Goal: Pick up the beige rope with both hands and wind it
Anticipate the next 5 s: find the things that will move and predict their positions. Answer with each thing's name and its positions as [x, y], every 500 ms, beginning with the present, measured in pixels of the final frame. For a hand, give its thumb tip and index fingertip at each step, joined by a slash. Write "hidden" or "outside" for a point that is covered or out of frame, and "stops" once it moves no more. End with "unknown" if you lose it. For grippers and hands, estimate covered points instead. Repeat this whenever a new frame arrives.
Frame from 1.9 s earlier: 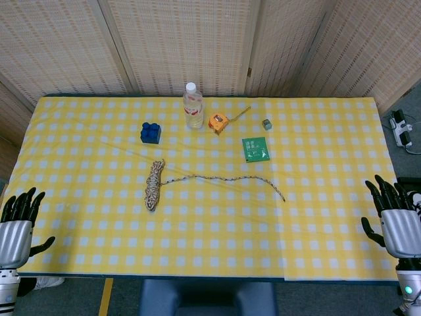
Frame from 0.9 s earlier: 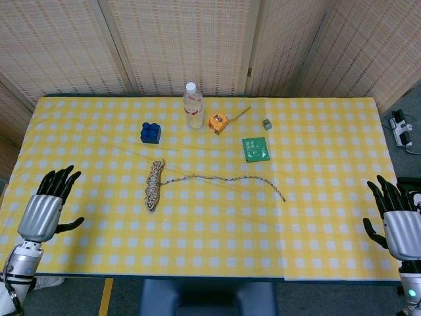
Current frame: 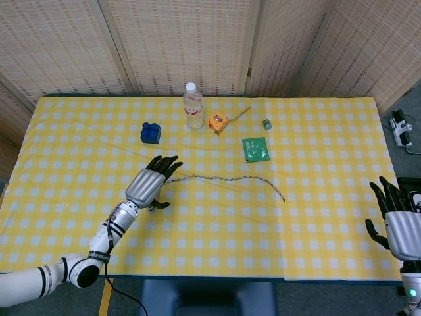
beige rope: [180, 182] [180, 182] [182, 182] [181, 181] [181, 180] [181, 181] [180, 180] [177, 180] [178, 188] [179, 192] [180, 193]
left hand: [169, 203]/[182, 163] [168, 202]/[177, 163] [157, 200]/[158, 161] [150, 198]/[149, 170] [148, 194]/[147, 175] [149, 192]/[148, 176] [149, 190]/[147, 176] [148, 190]/[147, 175] [153, 201]/[153, 186] [155, 205]/[155, 191] [157, 206]/[157, 192]
right hand: [367, 219]/[370, 182] [368, 219]/[372, 183] [368, 220]/[372, 184] [368, 220]/[372, 184] [369, 221]/[374, 184] [370, 221]/[374, 184] [371, 221]/[375, 184] [353, 214]/[352, 178] [307, 202]/[302, 186] [279, 188]/[276, 177] [260, 182]/[258, 174]

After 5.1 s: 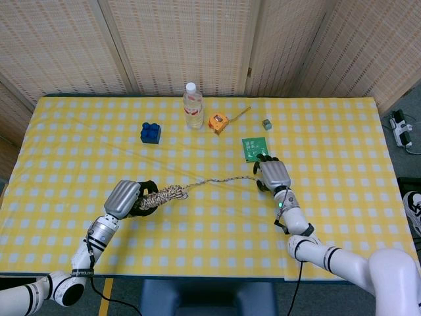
beige rope: [180, 193] [179, 192] [177, 192] [175, 192] [176, 190] [188, 193] [195, 192] [189, 181] [175, 167] [165, 153] [166, 150]
left hand: [157, 206]/[157, 192] [155, 206]/[155, 192] [153, 206]/[153, 192] [152, 205]/[152, 192] [155, 203]/[155, 189] [176, 206]/[177, 191] [189, 204]/[189, 189] [187, 191]/[182, 173] [174, 170]/[166, 157] [162, 151]/[151, 141] [162, 149]/[149, 137]
right hand: [257, 181]/[255, 173] [253, 181]/[251, 175] [253, 180]/[251, 176] [251, 181]/[250, 177] [245, 180]/[245, 176] [212, 172]/[212, 168] [192, 171]/[192, 167] [194, 177]/[193, 173] [208, 192]/[208, 188] [225, 197]/[225, 193] [231, 186]/[232, 183]

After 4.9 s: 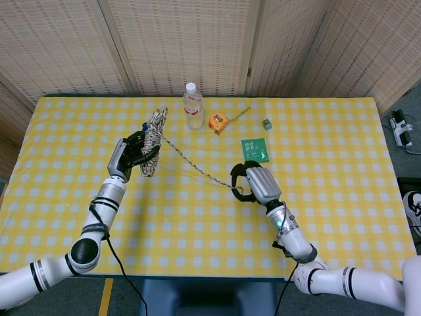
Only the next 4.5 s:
beige rope: [164, 148] [178, 164] [192, 183] [195, 188] [187, 183] [180, 170] [170, 158] [172, 158] [170, 162] [161, 161]
left hand: [159, 146]/[146, 135] [177, 169]/[169, 152] [190, 193]/[188, 175] [194, 198]/[194, 181] [190, 190]/[187, 174] [181, 173]/[175, 159] [169, 160]/[160, 146] [172, 163]/[162, 146] [170, 166]/[160, 148] [163, 167]/[153, 149]
right hand: [233, 189]/[234, 186] [221, 171]/[222, 167] [211, 163]/[211, 158] [200, 165]/[200, 161] [192, 181]/[192, 177] [195, 197]/[195, 193] [213, 189]/[213, 185] [212, 178]/[213, 175] [214, 177]/[215, 173] [240, 195]/[237, 153]

